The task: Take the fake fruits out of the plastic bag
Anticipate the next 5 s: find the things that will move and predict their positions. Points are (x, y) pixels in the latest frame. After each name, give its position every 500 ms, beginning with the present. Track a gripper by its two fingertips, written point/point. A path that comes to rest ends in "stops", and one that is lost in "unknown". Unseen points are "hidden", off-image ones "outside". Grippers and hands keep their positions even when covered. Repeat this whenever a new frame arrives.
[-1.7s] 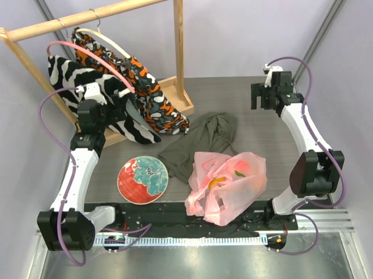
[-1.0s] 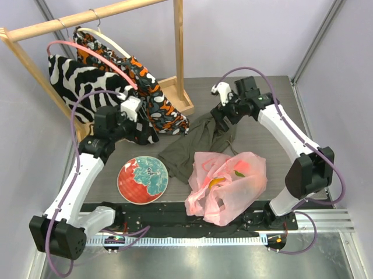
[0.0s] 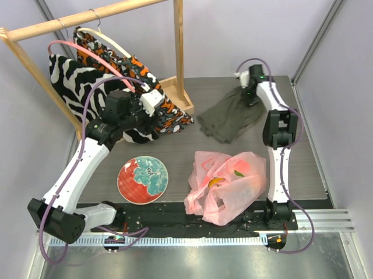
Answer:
olive green garment: (232, 115) (249, 110) (259, 108) stops
pink plastic bag: (226, 186) (226, 186) (226, 186) (226, 187) (228, 183) (229, 180) (229, 177) (234, 165) (237, 142) (236, 137) (236, 140)
yellow-green fake mango: (217, 183) (217, 183) (217, 183) (217, 184) hidden hidden hidden hidden hidden (235, 148) hidden
robot's left gripper: (152, 115)/(160, 124) (162, 114)/(174, 131) (164, 135)/(172, 155) (174, 150)/(173, 175) (178, 124)/(187, 147) (178, 128)/(186, 152) (203, 143)/(205, 166) (209, 166)/(218, 179) (207, 121)/(220, 139) (217, 114)/(230, 131) (220, 128)/(227, 141)
robot's right gripper: (250, 105)/(250, 105) (253, 103)/(268, 96) (250, 155)/(258, 142) (242, 162)/(244, 156) (240, 116)/(240, 116) (245, 141)/(254, 127) (244, 177)/(250, 162) (241, 157)/(241, 157) (246, 107)/(251, 103) (246, 124)/(262, 115) (241, 154)/(252, 143)

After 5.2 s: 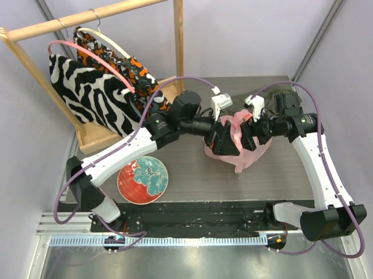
pink plastic bag: (237, 141) (236, 140) (229, 142) (228, 144) (228, 134) (233, 108) (233, 64) (227, 112) (228, 124) stops
yellow-green fake mango: hidden hidden (228, 151) hidden hidden hidden (223, 59) hidden hidden hidden hidden
yellow fake fruit: hidden hidden (216, 157) (213, 157) (215, 154) (219, 141) (204, 94) hidden hidden hidden hidden
robot's left gripper: (230, 139)/(239, 151) (241, 140)/(241, 140) (207, 131)/(207, 131) (198, 133)/(199, 133) (199, 126)/(199, 127) (206, 78)/(206, 78) (205, 38)/(205, 38) (187, 136)/(187, 137) (175, 111)/(184, 124) (135, 167)/(138, 182) (121, 154)/(130, 165)
robot's right gripper: (239, 145)/(250, 134) (243, 140)/(257, 132) (231, 154)/(240, 140) (227, 155)/(233, 140) (233, 162)/(233, 161) (266, 65)/(266, 65) (287, 44)/(287, 44) (265, 144)/(265, 144) (263, 120)/(277, 112) (239, 151)/(247, 143) (237, 148)/(246, 139)

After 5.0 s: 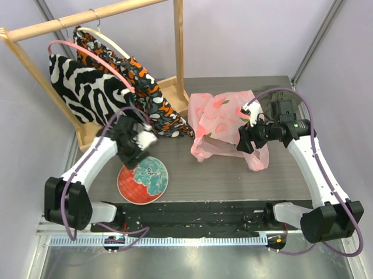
red and teal plate: (143, 180) (143, 180) (145, 181) (164, 187) (185, 179) (199, 172) (198, 168) stops
yellow fake fruit: hidden hidden hidden hidden hidden (213, 133) hidden hidden (220, 128) stops
robot's left gripper: (125, 155)/(134, 167) (110, 167)/(123, 172) (123, 174)/(132, 180) (151, 170)/(152, 170) (179, 166)/(179, 166) (183, 153)/(185, 154) (169, 153)/(179, 160) (192, 140)/(203, 146) (209, 121)/(209, 121) (216, 119)/(216, 119) (216, 118)/(216, 118)
robot's right gripper: (237, 148)/(246, 139) (237, 147)/(246, 138) (237, 145)/(247, 137) (238, 149)/(248, 140) (240, 152)/(251, 144) (241, 152)/(251, 143) (231, 155)/(238, 148) (226, 152)/(236, 148) (254, 116)/(267, 112) (226, 133)/(230, 130) (237, 123)/(248, 123)

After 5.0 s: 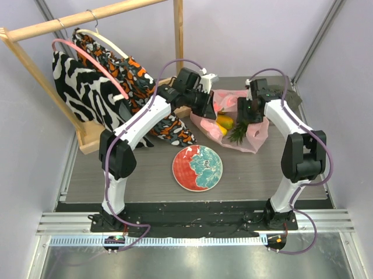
pink plastic bag: (231, 120) (232, 121) (232, 117) (229, 117) (225, 119) (218, 116) (209, 120) (209, 121) (216, 122) stops
fake pineapple: (241, 126) (240, 127) (241, 123) (238, 126) (229, 141) (230, 140) (208, 159) (198, 170) stops
yellow-green fake mango: (224, 121) (224, 122) (225, 121) (225, 119) hidden (216, 123) hidden hidden hidden hidden hidden
yellow fake fruit: (220, 128) (220, 128) (220, 128) (221, 128) hidden (209, 126) hidden hidden (207, 130) stops
robot's left gripper: (216, 118)/(216, 118) (215, 120)/(216, 120) (214, 123)/(214, 123) (214, 111)/(214, 112) (211, 103)/(211, 103) (189, 93)/(205, 104) (177, 106)/(192, 119) (166, 117)/(181, 129) (170, 129)/(179, 149) (208, 167)/(207, 188) (221, 162)/(221, 176)
robot's right gripper: (237, 122)/(250, 122) (231, 130)/(243, 133) (239, 136)/(240, 137) (237, 139)/(237, 139) (236, 163)/(237, 163) (249, 149)/(249, 148) (224, 166)/(224, 165) (219, 181)/(218, 173) (235, 158)/(240, 149) (241, 131)/(251, 124) (238, 131)/(248, 125)

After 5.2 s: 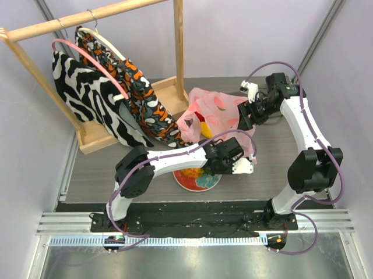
pink plastic bag: (218, 121) (217, 123) (217, 124) (217, 124) (218, 124) (218, 124) (220, 124) (228, 120) (232, 120) (230, 120) (226, 117)
fake pineapple: (198, 167) (195, 161) (192, 154) (190, 159) stops
yellow-green fake mango: hidden hidden hidden hidden hidden hidden hidden hidden (224, 125) (225, 124) (231, 120)
yellow fake fruit: (207, 130) (207, 130) (207, 130) (207, 130) (207, 130) (207, 130) (208, 130) (214, 131) (216, 130) (217, 130) hidden
red fake fruit: (201, 116) hidden hidden hidden hidden (201, 116) (201, 116) hidden (210, 116) (212, 117) hidden
robot's left gripper: (220, 170)/(220, 171) (202, 139)/(203, 139) (198, 137)/(198, 137) (195, 142)/(196, 144) (188, 142)/(203, 159) (176, 114)/(195, 134) (172, 110)/(192, 122) (191, 114)/(192, 114) (202, 107)/(202, 108) (208, 99)/(208, 99) (205, 110)/(205, 110)
robot's right gripper: (238, 130)/(248, 124) (240, 131)/(250, 125) (247, 134)/(258, 128) (245, 138)/(255, 132) (242, 134)/(252, 128) (219, 139)/(225, 126) (215, 159)/(223, 151) (250, 128)/(262, 126) (226, 127)/(233, 122) (230, 133)/(233, 131) (228, 116)/(238, 111)

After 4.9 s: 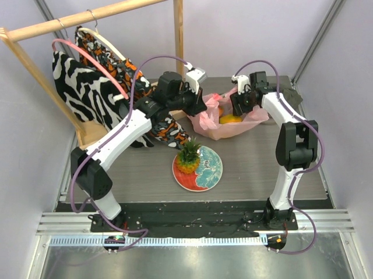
pink plastic bag: (227, 116) (224, 119) (227, 120) (229, 118) (228, 116) (228, 116) (228, 115) (228, 116) (230, 116) (231, 117) (234, 116)
fake pineapple: (188, 158) (188, 158) (188, 158) (188, 158) (188, 158) (188, 158) (189, 159) (193, 165) (196, 170) (203, 177) (206, 177)
yellow-green fake mango: (231, 120) (231, 120) (237, 125) (235, 130) (223, 152) (212, 150) (208, 150) (209, 160) (209, 165) (210, 163) (209, 161)
robot's left gripper: (206, 107)/(206, 107) (204, 113)/(204, 113) (199, 118)/(199, 118) (208, 98)/(208, 98) (191, 84)/(210, 95) (150, 72)/(171, 83) (145, 78)/(165, 86) (151, 77)/(170, 85) (185, 91)/(201, 102) (203, 107)/(217, 118) (220, 128)/(220, 128)
robot's right gripper: (233, 115)/(242, 110) (218, 122)/(228, 118) (224, 124)/(233, 120) (225, 127)/(232, 120) (213, 154)/(216, 145) (201, 149)/(208, 145) (196, 148)/(203, 144) (198, 149)/(210, 144) (218, 145)/(230, 136) (231, 133)/(244, 128) (231, 128)/(241, 126)

